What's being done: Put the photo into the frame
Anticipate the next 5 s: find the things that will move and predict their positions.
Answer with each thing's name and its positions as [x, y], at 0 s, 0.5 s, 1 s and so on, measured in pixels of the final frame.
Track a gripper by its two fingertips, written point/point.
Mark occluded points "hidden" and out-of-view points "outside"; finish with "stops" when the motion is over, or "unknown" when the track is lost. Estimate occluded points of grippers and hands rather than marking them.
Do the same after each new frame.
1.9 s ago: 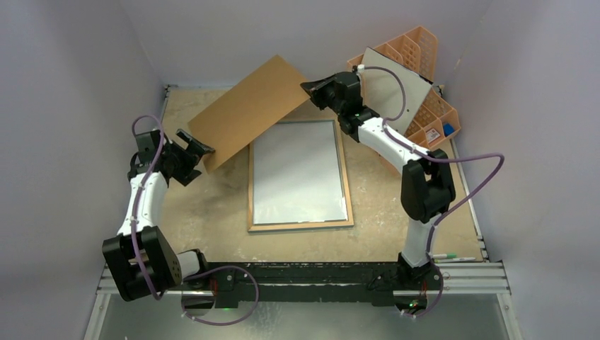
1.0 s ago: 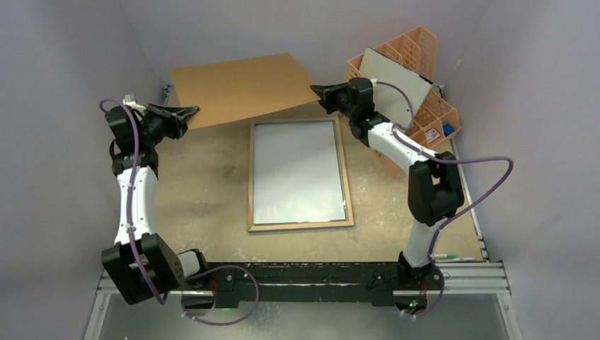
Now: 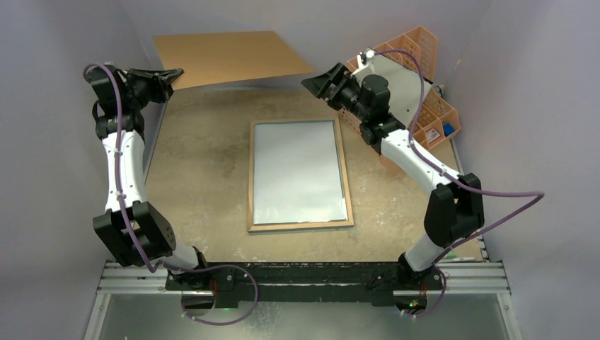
brown backing board: [230, 57] [242, 69] [251, 81] [254, 86] [260, 88] [261, 88] [262, 87] [261, 82] [277, 86] [286, 118] [299, 156]
robot's left gripper: [181, 71]/[180, 69] [192, 83]/[192, 81] [202, 94]/[202, 91] [206, 96]/[206, 94] [210, 97]/[210, 95] [211, 98]/[211, 96] [212, 103]/[210, 77] [198, 77]/[202, 54] [187, 59]/[198, 43] [199, 91]/[211, 73] [218, 148]/[228, 130]
robot's right gripper: [303, 82]/[316, 90] [261, 93]/[282, 68] [262, 101]/[274, 77] [258, 113]/[269, 84] [257, 129]/[264, 101] [261, 113]/[263, 106] [267, 101]/[267, 101] [258, 89]/[258, 89] [289, 72]/[289, 72] [316, 96]/[316, 96] [327, 129]/[327, 129]

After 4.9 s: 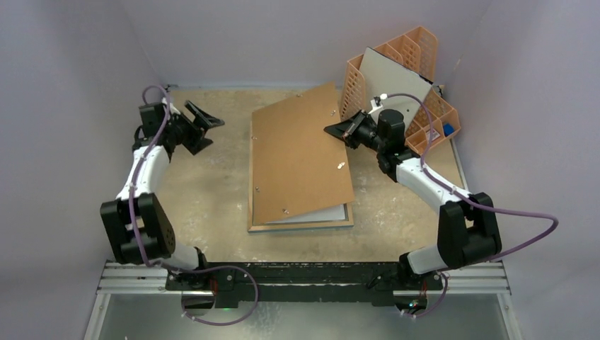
brown backing board: [299, 156] [301, 159] [300, 162] [299, 163] [298, 166] [298, 168] stops
robot's left gripper: [212, 139]/[223, 121] [239, 163]/[247, 152] [247, 168]/[251, 162] stops
robot's right gripper: [326, 128]/[326, 128] [326, 132]/[326, 132] [324, 138]/[324, 138] [322, 139]/[322, 139] [322, 145]/[322, 145] [320, 151]/[323, 154] [316, 152]/[324, 158] [320, 153]/[334, 159] [321, 156]/[335, 160] [323, 155]/[340, 157] [328, 148]/[345, 149]

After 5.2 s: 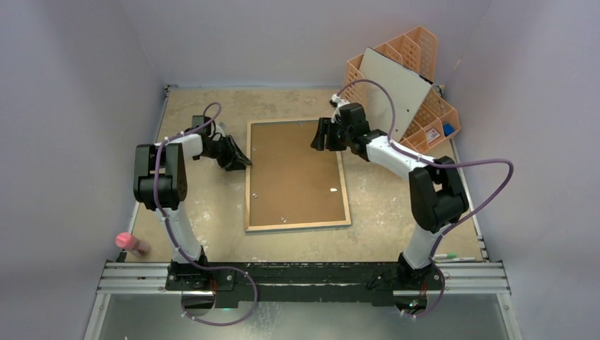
robot's right gripper: [312, 145]/[325, 145] [271, 151]/[278, 152] [259, 144]/[264, 145] [254, 146]/[258, 146] [250, 149]/[254, 148] [251, 148]/[259, 147] [268, 161]/[276, 161] [254, 196]/[259, 195] stops

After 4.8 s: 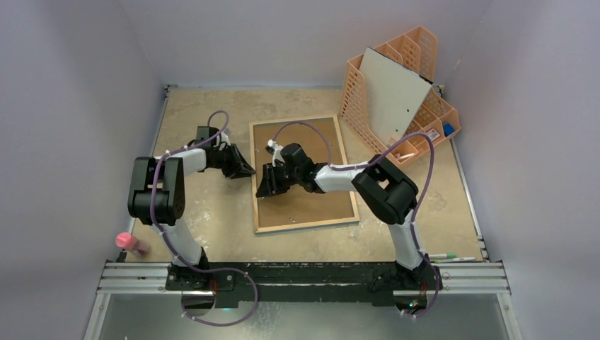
robot's right gripper: [256, 196]/[262, 194] [256, 199]/[261, 198] [256, 198]/[260, 197] [251, 199]/[255, 198] [254, 193]/[261, 190] [311, 163]/[331, 168] [338, 186]/[353, 189] [339, 188]/[351, 190] [336, 190]/[351, 191] [339, 185]/[351, 186] [342, 182]/[351, 183]

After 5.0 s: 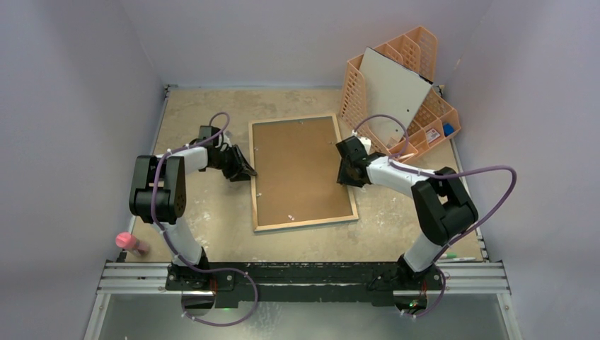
robot's right gripper: [342, 181]/[351, 183] [345, 180]/[349, 181] [340, 179]/[351, 183] [341, 180]/[349, 183] [343, 184]/[349, 185] [342, 188]/[351, 190] [333, 154]/[351, 160] [334, 145]/[345, 148] [332, 144]/[344, 144] [337, 148]/[354, 147] [335, 144]/[347, 143]

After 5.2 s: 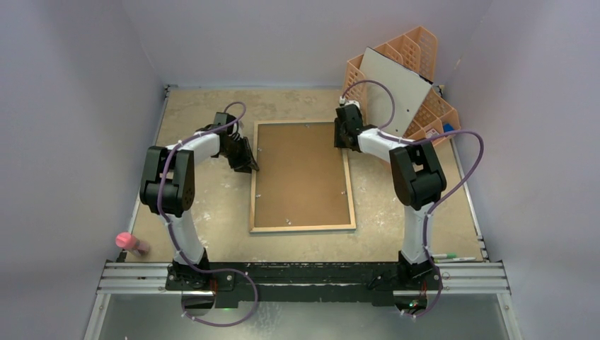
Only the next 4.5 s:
robot's right gripper: [338, 143]/[345, 143] [342, 143]/[343, 143] [335, 146]/[348, 148] [341, 146]/[347, 148] [340, 147]/[349, 151] [340, 138]/[354, 142] [303, 137]/[312, 138] [298, 127]/[305, 128] [304, 125]/[311, 125] [304, 123]/[311, 124]

